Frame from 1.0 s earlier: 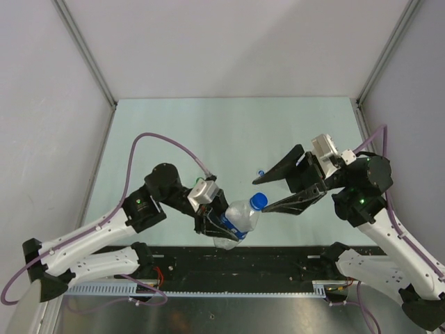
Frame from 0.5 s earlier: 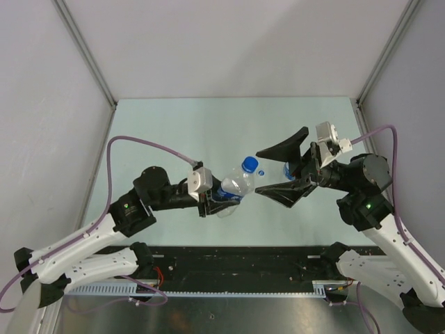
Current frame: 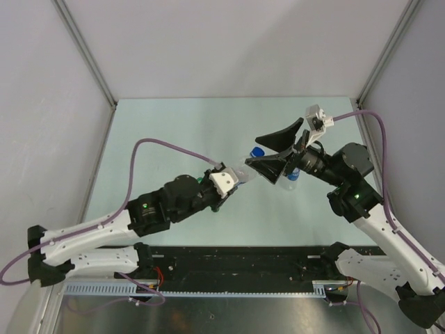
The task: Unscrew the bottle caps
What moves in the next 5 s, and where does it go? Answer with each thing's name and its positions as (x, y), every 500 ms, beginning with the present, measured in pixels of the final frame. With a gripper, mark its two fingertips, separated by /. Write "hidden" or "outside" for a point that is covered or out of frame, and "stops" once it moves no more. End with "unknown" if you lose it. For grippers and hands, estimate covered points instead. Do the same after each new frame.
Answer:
clear Pepsi bottle with blue label: (238, 174) (240, 170) (240, 170) (240, 171) (240, 180) (240, 194) (241, 209) (240, 197) (238, 187) stops
blue bottle cap: (257, 152) (258, 151) (258, 151) (259, 152) (259, 158) (261, 170) (263, 183) (265, 196) (249, 226) (231, 234) (223, 244)
robot's left gripper: (232, 179)/(237, 187) (226, 173)/(231, 179) (226, 172)/(231, 179) (227, 172)/(232, 179) (235, 185)/(238, 193) (243, 216)/(241, 224) (243, 223)/(240, 231) (244, 203)/(243, 212) (239, 192)/(240, 200) stops
robot's right gripper: (247, 158)/(256, 138) (255, 140)/(267, 134) (253, 144)/(261, 140) (255, 144)/(259, 141) (253, 152)/(256, 147) (256, 178)/(254, 168) (260, 186)/(258, 174) (263, 187)/(262, 155) (261, 173)/(265, 145) (253, 168)/(256, 147) (252, 165)/(252, 161)

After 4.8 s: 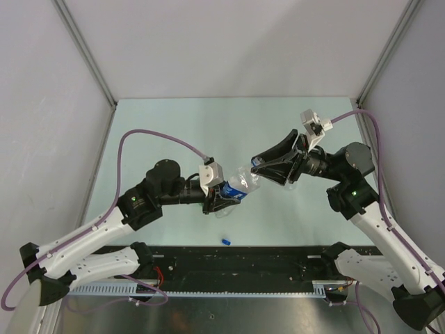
clear Pepsi bottle with blue label: (238, 187) (238, 187) (238, 186) (234, 184) (237, 175) (239, 170) (238, 174) (238, 177) (240, 177) (252, 173) (253, 156)
blue bottle cap: (226, 241) (215, 250) stops
robot's left gripper: (239, 193)/(241, 201) (239, 193)/(241, 201) (236, 185)/(241, 205) (221, 169)/(233, 197) (186, 157)/(208, 181) (181, 165)/(203, 185) (177, 166)/(200, 185) (173, 165)/(197, 183) (173, 165)/(197, 183) (179, 156)/(201, 173) (159, 154)/(181, 156)
robot's right gripper: (252, 167)/(252, 158) (251, 166)/(252, 160) (250, 165)/(251, 158) (246, 161)/(248, 155) (246, 149)/(250, 145) (244, 149)/(249, 146) (235, 153)/(241, 149) (229, 154)/(248, 143) (233, 148)/(251, 137) (252, 136)/(271, 128) (294, 123)/(315, 124)

